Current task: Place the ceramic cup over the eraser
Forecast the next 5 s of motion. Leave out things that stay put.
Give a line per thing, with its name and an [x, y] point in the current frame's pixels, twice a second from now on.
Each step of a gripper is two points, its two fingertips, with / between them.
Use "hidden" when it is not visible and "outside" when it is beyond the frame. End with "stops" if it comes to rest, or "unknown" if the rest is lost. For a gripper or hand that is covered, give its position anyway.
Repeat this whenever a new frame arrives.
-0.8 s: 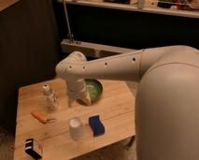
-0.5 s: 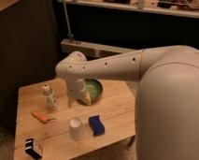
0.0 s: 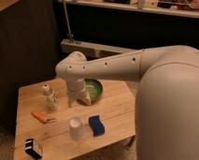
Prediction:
white ceramic cup: [76, 128] [76, 128] [76, 128] [76, 128] [76, 128] [76, 128] [76, 128] [76, 128] [76, 128] [76, 128] [72, 128]
robot's right gripper: [70, 106]/[89, 104] [70, 106]/[89, 104] [70, 106]/[89, 104] [70, 106]/[89, 104] [65, 106]/[85, 103] [64, 115]/[84, 111] [69, 121]/[89, 118] [67, 125]/[87, 123] [64, 125]/[84, 122] [66, 126]/[81, 124] [70, 125]/[73, 124]

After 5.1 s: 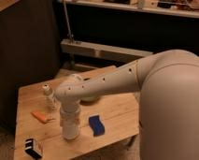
white ceramic cup: [71, 128] [51, 123] [42, 125] [38, 133] [33, 140] [32, 141] [31, 144] [30, 148] [32, 148] [43, 147] [72, 143]
black and white eraser: [34, 149] [34, 149] [34, 149] [34, 149] [34, 149] [34, 149] [34, 149] [34, 149] hidden hidden [54, 151]
robot's right gripper: [69, 124]/[71, 123] [52, 117]/[54, 117] [43, 120]/[45, 119] [39, 127]/[41, 126] [34, 133]/[36, 132] [31, 135]/[33, 133] [28, 138]/[32, 136] [18, 147]/[40, 136] [13, 151]/[44, 135] [15, 149]/[46, 135] [15, 149]/[46, 135]

